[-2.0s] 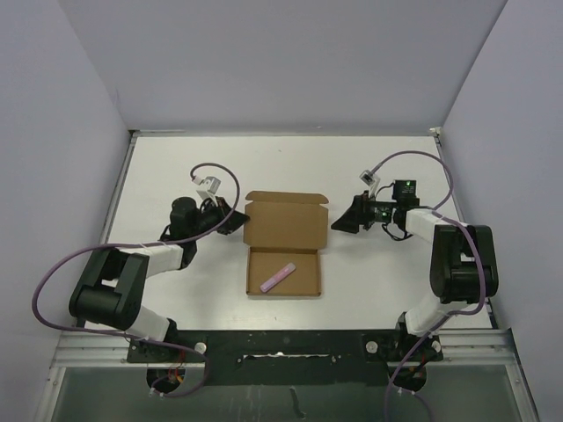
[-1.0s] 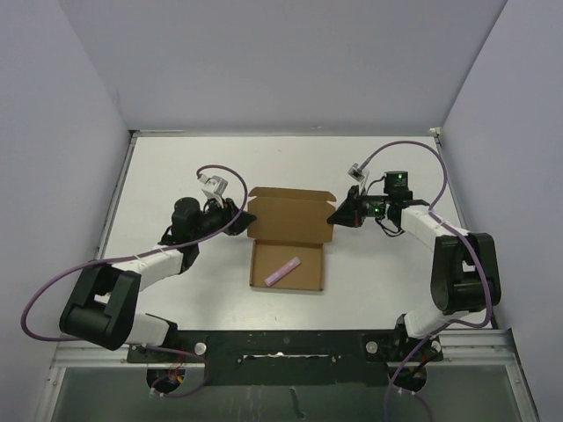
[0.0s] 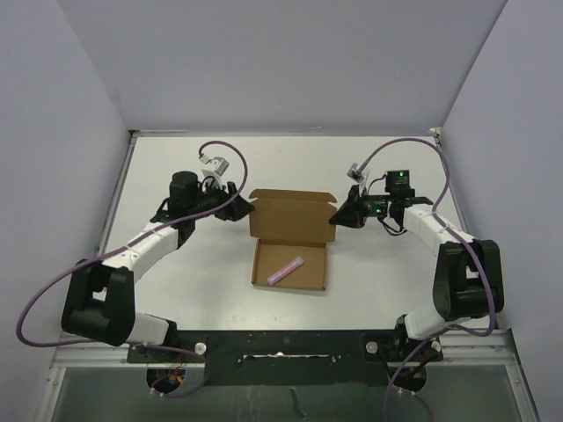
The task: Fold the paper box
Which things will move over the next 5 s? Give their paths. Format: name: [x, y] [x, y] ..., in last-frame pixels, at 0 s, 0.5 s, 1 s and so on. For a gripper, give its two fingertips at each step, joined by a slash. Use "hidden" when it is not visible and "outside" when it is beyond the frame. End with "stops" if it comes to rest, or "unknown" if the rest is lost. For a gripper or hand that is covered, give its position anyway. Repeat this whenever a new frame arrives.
brown cardboard box: [291, 240] [291, 240] [292, 228] [300, 207] [305, 203] [307, 208] [310, 212] [309, 217] [310, 220] [310, 226] [307, 231]
pink rectangular stick: [285, 271] [285, 271] [286, 258] [299, 234] [305, 226] [304, 232] [305, 234] [303, 238] [303, 239] [303, 240] [300, 242]
robot's left gripper: [243, 204]/[254, 207] [253, 207]/[255, 208] [255, 201]/[256, 201] [262, 186]/[263, 186] [268, 184]/[270, 184] [273, 190]/[275, 190] [274, 194]/[275, 194] [275, 200]/[276, 200] [275, 204]/[277, 204] [276, 211]/[277, 211] [274, 217]/[276, 217]
robot's right gripper: [329, 220]/[330, 219] [329, 221]/[329, 220] [327, 212]/[328, 211] [331, 178]/[332, 177] [334, 178]/[335, 177] [337, 187]/[339, 186] [338, 191]/[339, 191] [339, 198]/[341, 197] [338, 204]/[341, 203] [340, 209]/[342, 208] [339, 216]/[341, 214]

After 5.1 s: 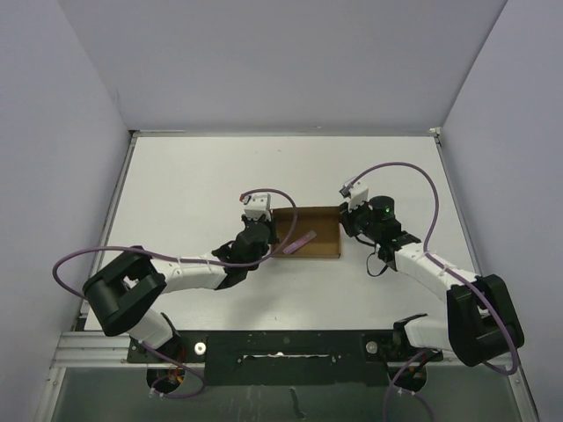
brown cardboard box: [306, 232] [306, 230] [301, 227] [296, 223] [291, 221] [292, 222] [293, 222] [296, 225] [298, 229] stops
pink rectangular stick: [299, 243] [300, 242] [294, 238] [289, 234] [284, 231] [285, 232] [286, 232] [288, 233] [291, 235] stops
robot's left gripper: [273, 218]/[275, 218] [272, 218]/[274, 218] [261, 211]/[263, 212] [255, 208]/[256, 208] [254, 210]/[256, 210] [254, 211]/[256, 211] [256, 211]/[258, 211] [261, 222]/[262, 223] stops
robot's right gripper: [338, 217]/[341, 216] [337, 212]/[339, 211] [326, 200]/[327, 199] [317, 197]/[319, 195] [317, 202]/[320, 201] [315, 203]/[318, 201] [316, 208]/[320, 206] [322, 219]/[326, 215] [343, 230]/[355, 212] [327, 236]/[329, 205] [315, 228]/[315, 212]

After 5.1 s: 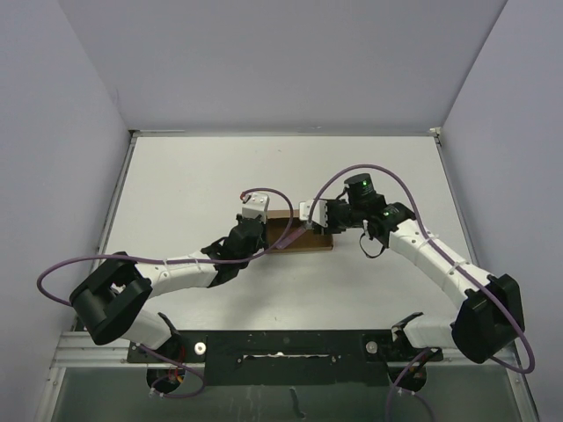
robot's left gripper: [263, 224]/[265, 224] [263, 225]/[266, 225] [258, 232]/[272, 236] [262, 229]/[270, 231] [264, 234]/[272, 235] [263, 238]/[271, 239] [263, 238]/[271, 239] [260, 227]/[275, 228] [247, 237]/[263, 233] [250, 243]/[266, 236] [257, 243]/[271, 232]
robot's right gripper: [315, 222]/[315, 212] [316, 218]/[316, 217] [319, 225]/[319, 224] [319, 241]/[319, 239] [321, 250]/[320, 245] [328, 231]/[329, 224] [329, 231]/[330, 230] [339, 213]/[347, 206] [332, 223]/[340, 223] [329, 223]/[332, 224] [332, 223]/[334, 224]

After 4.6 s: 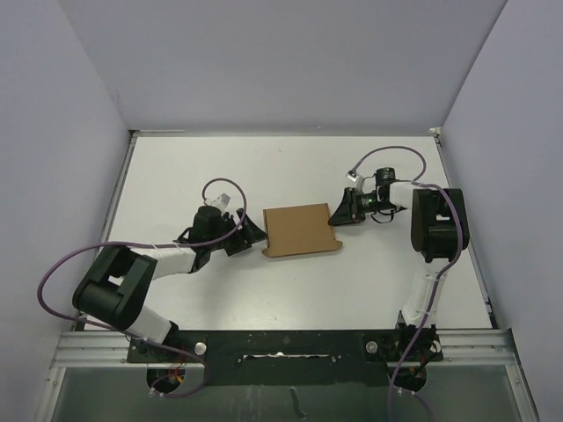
brown cardboard box: [301, 230] [304, 232] [305, 233] [303, 232] [302, 231] [297, 229] [290, 228] [291, 225] [293, 218] [292, 200] [293, 189]
robot's left gripper: [251, 244]/[267, 236] [259, 243]/[273, 231] [271, 243]/[281, 232] [276, 236]/[280, 231] [274, 236]/[277, 230] [270, 236]/[273, 229] [269, 235]/[272, 228] [268, 235]/[271, 227] [267, 234]/[273, 216] [253, 224]/[263, 205] [236, 216]/[257, 217]
robot's right gripper: [330, 223]/[332, 224] [333, 223]/[334, 224] [333, 223]/[334, 224] [333, 223]/[335, 225] [345, 208]/[351, 206] [317, 258]/[317, 225] [305, 254]/[302, 227] [300, 240]/[298, 225] [299, 227]/[299, 219] [305, 214]/[307, 205] [310, 200]/[315, 191]

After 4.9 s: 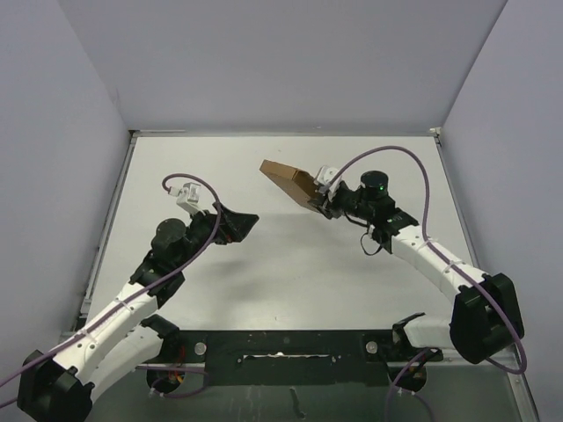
brown cardboard box: [293, 186] [293, 207] [289, 215] [287, 221] [287, 225] [293, 216] stops
robot's left gripper: [236, 216]/[257, 216] [248, 220]/[264, 230] [252, 215]/[266, 236] [263, 215]/[271, 240] [267, 213]/[274, 236] [239, 213]/[253, 224] [250, 238]/[261, 228] [257, 240]/[268, 225] [268, 229]/[273, 215] [273, 221]/[274, 215] [274, 219]/[274, 215]
robot's right gripper: [309, 199]/[314, 190] [303, 215]/[305, 209] [303, 223]/[302, 215] [303, 231]/[301, 221] [303, 233]/[301, 224] [304, 222]/[305, 218] [306, 214]/[308, 216] [305, 211]/[306, 215] stops

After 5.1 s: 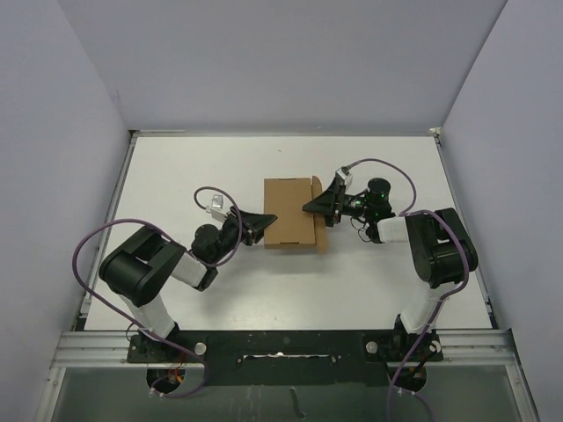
brown cardboard box: [295, 214] [289, 212] [285, 214] [286, 221] [290, 224] stops
robot's right gripper: [302, 208]/[303, 216] [311, 212]/[317, 220] [336, 218]/[341, 211] [315, 231]/[315, 230] [311, 239]/[312, 239] [312, 240]/[313, 239] [323, 268]/[321, 241] [315, 265]/[312, 251] [316, 258]/[315, 255] stops

